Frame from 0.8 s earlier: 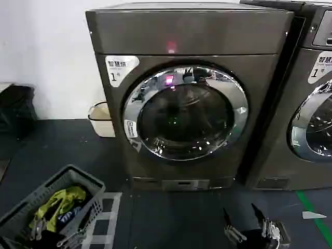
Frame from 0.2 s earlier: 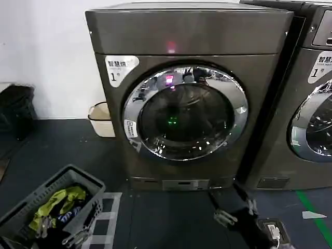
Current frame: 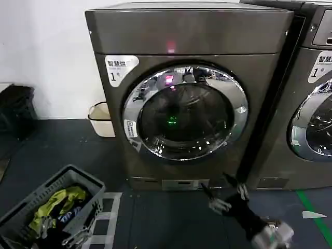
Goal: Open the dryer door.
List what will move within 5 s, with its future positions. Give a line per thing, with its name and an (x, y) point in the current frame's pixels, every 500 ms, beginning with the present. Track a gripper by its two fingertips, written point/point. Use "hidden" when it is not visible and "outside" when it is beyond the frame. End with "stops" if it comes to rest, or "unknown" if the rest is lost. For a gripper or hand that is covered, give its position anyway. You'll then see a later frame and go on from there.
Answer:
round glass dryer door with chrome rim: (186, 113) (186, 113) (186, 113) (186, 113) (185, 114) (185, 122) (188, 133) (193, 143) (200, 151) (208, 156) (256, 166)
robot's left gripper: (72, 200)/(98, 207) (71, 202)/(97, 208) (73, 202)/(98, 208) (73, 201)/(98, 207) (72, 202)/(97, 207) (68, 187)/(90, 194) (73, 157)/(90, 164) (99, 146)/(111, 153) (139, 148)/(149, 157) (173, 159)/(182, 173) (199, 171)/(209, 188)
robot's right gripper: (196, 172)/(214, 161) (163, 153)/(177, 138) (143, 139)/(155, 125) (126, 138)/(137, 124) (119, 143)/(130, 129) (124, 166)/(131, 147) (141, 197)/(142, 173) (163, 220)/(159, 192) (191, 218)/(188, 190) (252, 163)/(263, 146) outside

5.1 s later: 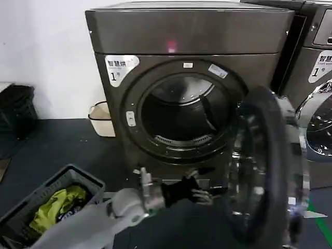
round glass dryer door with chrome rim: (268, 169) (291, 167) (302, 162) (306, 156) (307, 154) stops
robot's left gripper: (205, 171)/(217, 189) (248, 179)/(262, 200) (275, 172)/(292, 194) (290, 158)/(311, 177) (276, 146)/(295, 162) (251, 134)/(271, 151) (193, 155)/(206, 176) (117, 180)/(122, 201) (62, 190)/(61, 212) (41, 191)/(38, 213) (32, 196)/(27, 219)

